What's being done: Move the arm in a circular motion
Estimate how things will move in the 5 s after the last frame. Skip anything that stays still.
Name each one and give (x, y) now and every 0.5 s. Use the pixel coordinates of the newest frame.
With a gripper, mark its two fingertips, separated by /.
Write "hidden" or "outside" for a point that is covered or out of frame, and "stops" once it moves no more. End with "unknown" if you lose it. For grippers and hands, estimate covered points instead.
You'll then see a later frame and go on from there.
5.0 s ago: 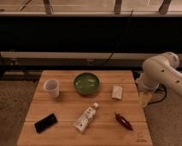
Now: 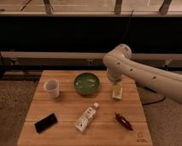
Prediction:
robot's right gripper: (116, 96)/(108, 78) (115, 100)/(105, 82) (111, 105)/(100, 87) (102, 104)/(90, 87) (100, 98)/(89, 82) (102, 98)/(91, 82) (105, 98)/(94, 82) (103, 93)/(96, 84) (100, 82)/(99, 81) (111, 81)/(110, 80) (121, 92)/(116, 84)

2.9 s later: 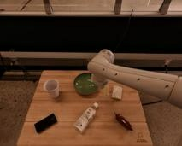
robot's right gripper: (105, 98)/(93, 82) (104, 95)/(95, 84) (99, 83)/(98, 81) (108, 81)/(108, 80) (119, 89)/(116, 83) (125, 102)/(117, 85) (118, 111)/(109, 91) (105, 111)/(95, 93) (89, 102)/(75, 88) (89, 87)/(76, 76) (100, 80)/(89, 69)

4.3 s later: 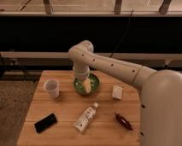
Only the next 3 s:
robot's right gripper: (87, 93)/(74, 81) (95, 82)/(83, 72) (103, 81)/(93, 69) (110, 83)/(101, 70) (125, 90)/(117, 75) (138, 105)/(130, 87) (131, 112)/(122, 92)

